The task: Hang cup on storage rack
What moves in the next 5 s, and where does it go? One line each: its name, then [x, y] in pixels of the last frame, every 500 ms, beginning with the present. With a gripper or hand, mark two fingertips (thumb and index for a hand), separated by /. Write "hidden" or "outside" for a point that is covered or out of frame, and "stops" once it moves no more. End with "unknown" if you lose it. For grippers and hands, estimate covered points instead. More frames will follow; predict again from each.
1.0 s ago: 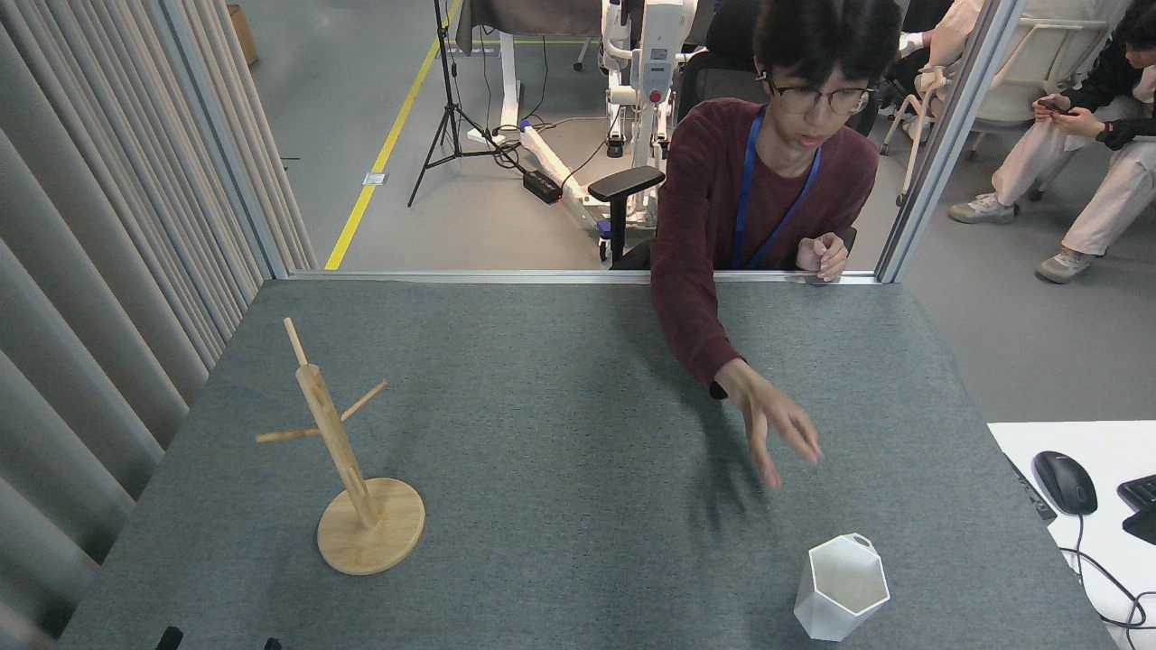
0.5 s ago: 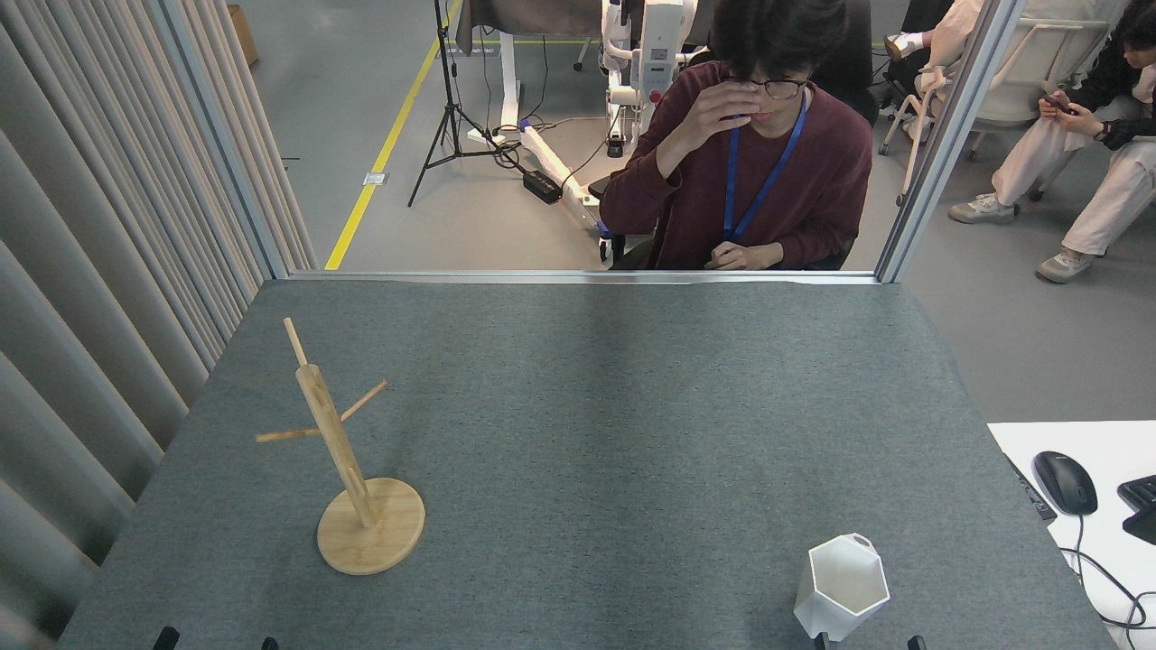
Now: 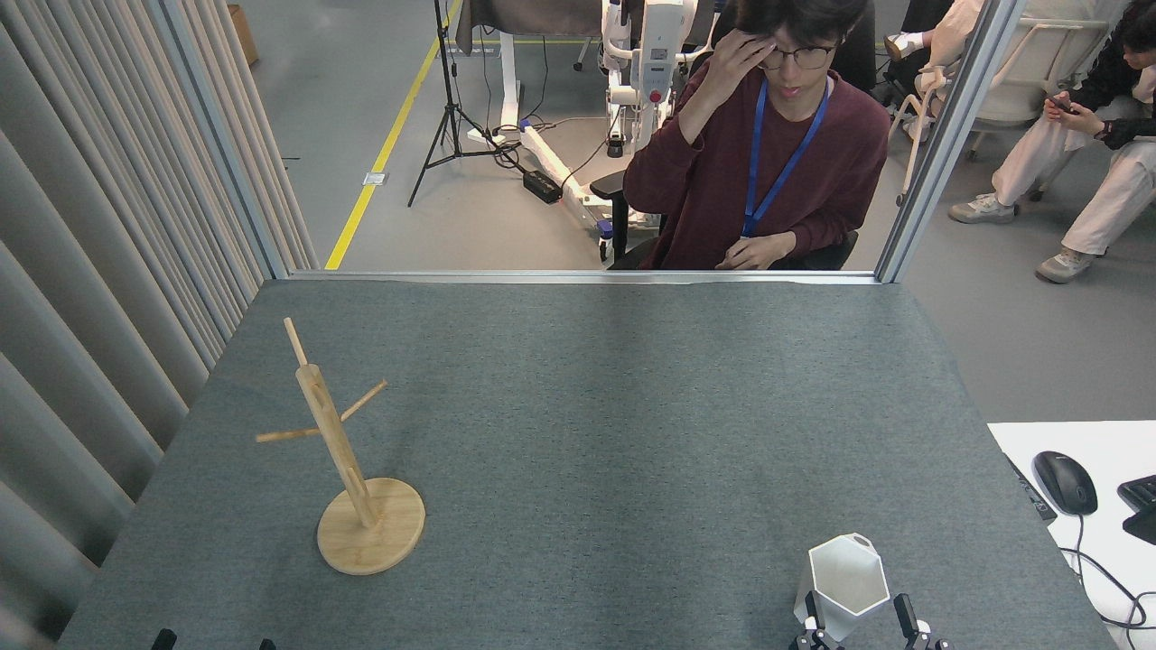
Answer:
white hexagonal cup: [842, 587] [844, 583] [752, 527] [561, 539] [516, 571] [478, 592] [461, 590] [349, 596] [217, 520] [240, 476] [296, 468]
human hand on the left: [760, 60]/[777, 42] [787, 51]/[807, 36] [779, 133]/[785, 123] [763, 268]/[772, 277] [772, 267]/[784, 276] [761, 249]/[771, 265] [734, 235]/[729, 256] [735, 235]/[733, 262] stops
human hand on the right: [730, 251]/[717, 265] [746, 255]/[735, 267] [772, 253]/[761, 267] [783, 251]/[773, 266] [783, 251]/[774, 267] [754, 238]/[742, 257] [712, 223]/[703, 243] [712, 219]/[704, 239] [716, 221]/[712, 243] stops
robot's left gripper: [175, 627]/[267, 635] [175, 629]/[266, 637] [365, 597]/[439, 638] [461, 580]/[527, 638] [475, 558]/[540, 619] [507, 565]/[536, 591] [515, 562]/[531, 577] [421, 575]/[439, 586] [209, 488]/[232, 493] [262, 452]/[283, 460] [272, 444]/[349, 478]
robot's right gripper: [893, 592]/[812, 592] [852, 568]/[827, 568] [767, 475]/[740, 479] [559, 532]/[531, 547] [523, 560]/[496, 578] [477, 585]/[449, 607] [522, 558]/[427, 626] [769, 484]/[679, 482] [802, 570]/[714, 582] [801, 570]/[713, 582] [821, 572]/[733, 580]

